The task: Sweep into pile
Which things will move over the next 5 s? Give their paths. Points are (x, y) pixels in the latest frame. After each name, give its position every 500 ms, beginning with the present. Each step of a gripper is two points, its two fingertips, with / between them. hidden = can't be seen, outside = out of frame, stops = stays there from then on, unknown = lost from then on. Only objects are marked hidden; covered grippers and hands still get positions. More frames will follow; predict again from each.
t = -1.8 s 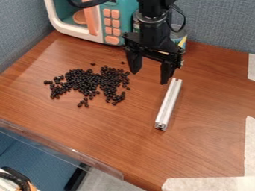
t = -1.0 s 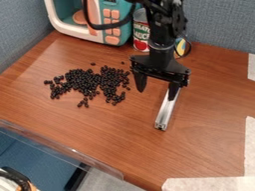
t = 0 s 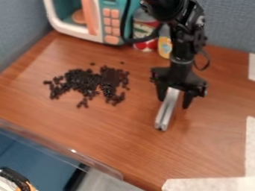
silver aluminum bar: (169, 104) (169, 104) (161, 100) (140, 93) (120, 86) (102, 85) (86, 84) (73, 84) (86, 80) (105, 76) (125, 76)
black beans: (90, 83) (90, 83) (90, 83) (89, 82) (87, 82) (80, 82) (71, 82) (61, 83) (58, 83) (56, 83) (55, 83)
robot gripper: (162, 101)/(185, 108) (163, 101)/(180, 107) (156, 99)/(168, 104) (135, 91)/(147, 96) (114, 84)/(126, 89) (96, 83)/(108, 86) (80, 82)/(93, 85) (67, 82)/(80, 85) (80, 79)/(93, 81) (99, 74)/(113, 77) (119, 73)/(132, 76)

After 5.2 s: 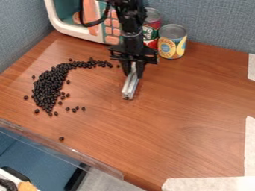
silver aluminum bar: (133, 78) (130, 72) (102, 73) (87, 66) (83, 63) (89, 60) (104, 62) (105, 65) (93, 64) (78, 65) (74, 57)
robot gripper: (127, 76)/(139, 79) (124, 70)/(136, 72) (96, 72)/(108, 71) (81, 66)/(94, 64) (77, 62)/(90, 60) (82, 59)/(95, 58) (98, 61)/(111, 60) (99, 64)/(111, 64) (87, 63)/(99, 62) (72, 64)/(84, 63) (68, 56)/(80, 55)

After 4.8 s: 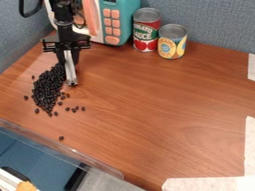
silver aluminum bar: (69, 66) (85, 53) (116, 77) (116, 91) (94, 98) (73, 105) (71, 106) (75, 106) (77, 110) (76, 107) (71, 97)
robot gripper: (63, 66)/(76, 64) (78, 51)/(92, 51) (110, 73)/(124, 77) (111, 86)/(123, 92) (91, 93)/(100, 100) (71, 100)/(77, 108) (69, 101)/(76, 109) (73, 100)/(79, 108) (75, 106)/(81, 114) (74, 102)/(80, 109) (69, 92)/(75, 99)

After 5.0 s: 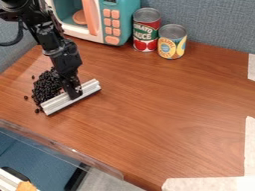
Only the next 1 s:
silver aluminum bar: (71, 97) (70, 92) (69, 87)
robot gripper: (69, 92)/(75, 99) (68, 86)/(74, 94) (67, 81)/(73, 89)

